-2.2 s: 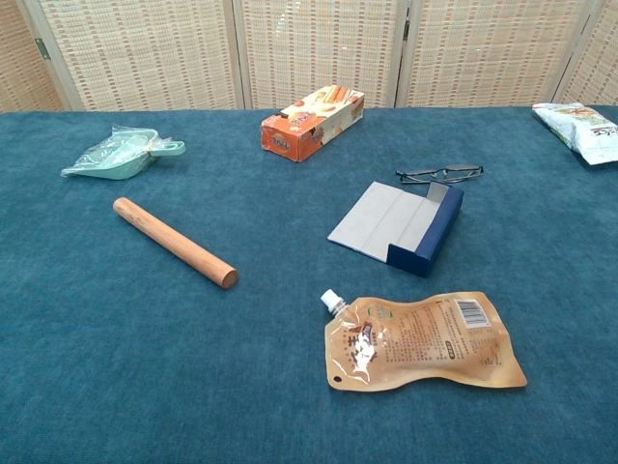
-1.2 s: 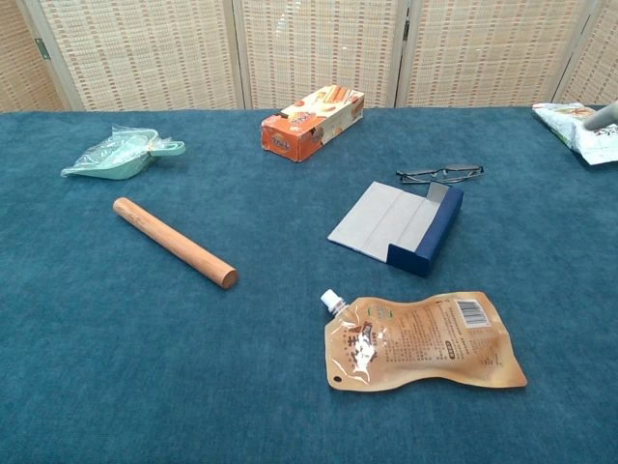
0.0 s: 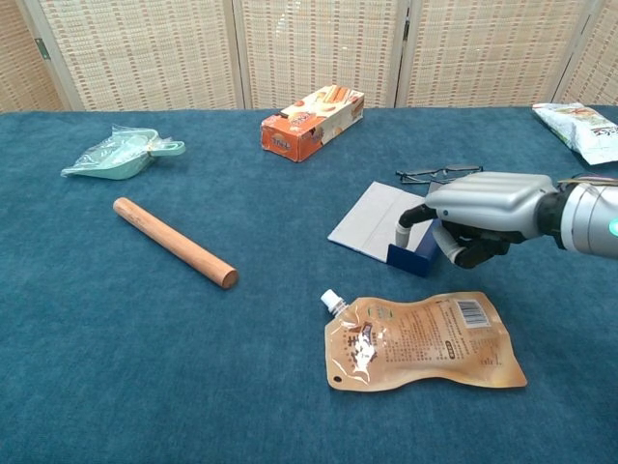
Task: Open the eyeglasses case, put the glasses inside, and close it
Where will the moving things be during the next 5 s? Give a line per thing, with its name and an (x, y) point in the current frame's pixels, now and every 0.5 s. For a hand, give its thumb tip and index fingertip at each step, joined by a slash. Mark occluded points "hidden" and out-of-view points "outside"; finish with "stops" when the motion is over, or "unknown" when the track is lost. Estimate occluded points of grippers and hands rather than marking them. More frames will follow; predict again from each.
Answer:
blue eyeglasses case: (400, 227) (431, 238) (463, 242) (462, 242) (445, 251) (435, 259) (435, 259) (438, 248) (439, 234) stops
silver robot hand: (436, 230)/(401, 247) (511, 243)/(474, 260) (567, 180)/(521, 199) (518, 175)/(490, 192) (442, 185)/(419, 203) (451, 204)/(421, 223) (501, 219)/(465, 239) (484, 204)/(458, 221) (474, 191)/(446, 177) (483, 167)/(451, 123) (449, 163)/(428, 131)

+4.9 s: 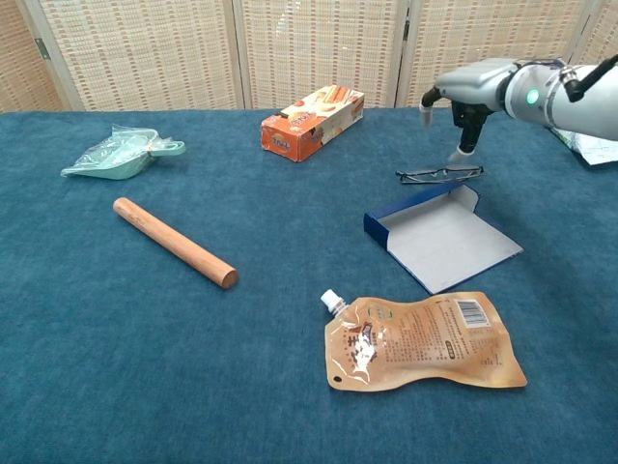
dark-framed eyeglasses: (440, 175) (439, 175) (438, 176) (439, 180) (440, 178) (448, 161) (441, 145) (451, 193) (446, 226) (434, 237) (438, 249)
silver robot hand: (449, 161)/(427, 127) (450, 172)/(430, 149) (452, 183)/(431, 170) (450, 185)/(439, 179) (448, 179)/(444, 175) (448, 161)/(449, 155) (444, 145)/(444, 137) (456, 190)/(452, 183) (451, 221)/(440, 207) (454, 226)/(410, 183) (460, 249)/(403, 182)

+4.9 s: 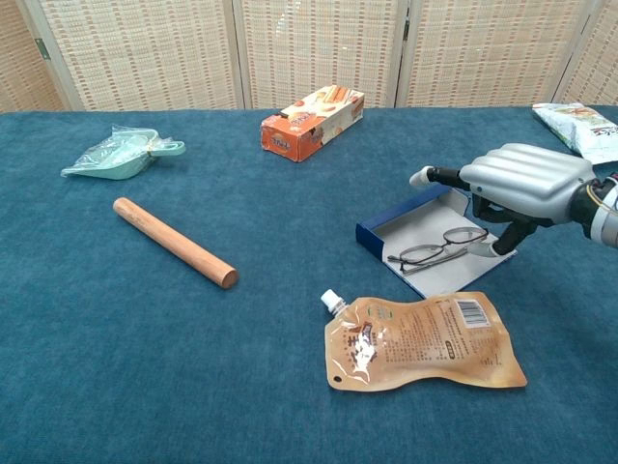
blue eyeglasses case: (433, 239) (433, 239) (430, 240) (426, 236) (423, 232) (425, 230) (438, 215) stops
dark-framed eyeglasses: (439, 249) (435, 247) (418, 229) (413, 215) (412, 213) (413, 212) (423, 198) stops
silver robot hand: (468, 248)/(411, 184) (428, 251)/(371, 177) (408, 233)/(356, 162) (404, 218)/(357, 148) (427, 210)/(379, 140) (444, 200)/(399, 134) (457, 173)/(416, 108) (444, 185)/(398, 111) (470, 248)/(415, 164) (453, 260)/(406, 175) (450, 262)/(405, 182)

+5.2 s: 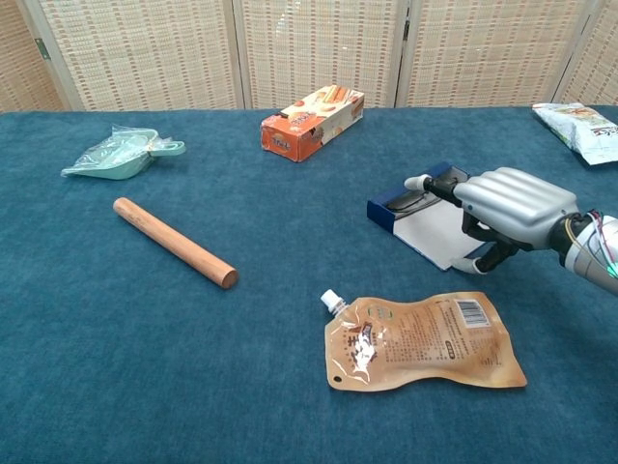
blue eyeglasses case: (438, 215) (438, 214) (431, 206) (422, 197) (417, 192) (418, 191) (431, 209) (438, 223) (435, 224) (430, 222) (429, 219)
dark-framed eyeglasses: (423, 197) (422, 197) (419, 191) (417, 187) (417, 186) (418, 185) (429, 206) (435, 222) hidden hidden hidden
silver robot hand: (450, 262)/(406, 185) (455, 266)/(407, 182) (445, 253)/(400, 176) (436, 230)/(399, 173) (435, 211)/(413, 180) (447, 206)/(446, 198) (464, 218)/(465, 210) (467, 221)/(466, 212) (448, 214)/(436, 203) (430, 207)/(399, 185) (436, 209)/(387, 153)

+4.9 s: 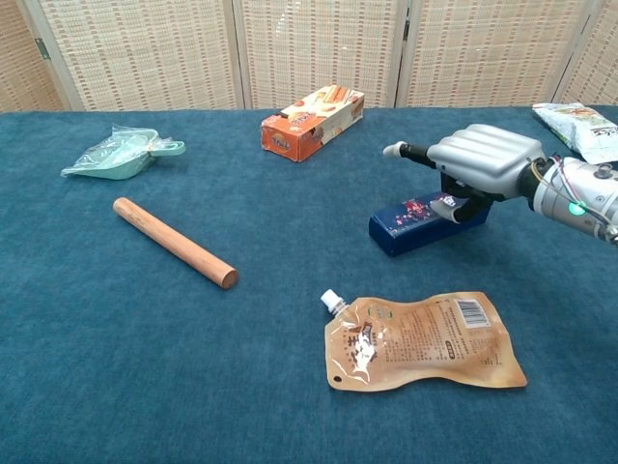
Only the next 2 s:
silver robot hand: (431, 204)/(384, 153) (452, 225)/(397, 161) (445, 232)/(410, 198) (460, 214)/(422, 171) (532, 179)/(484, 93)

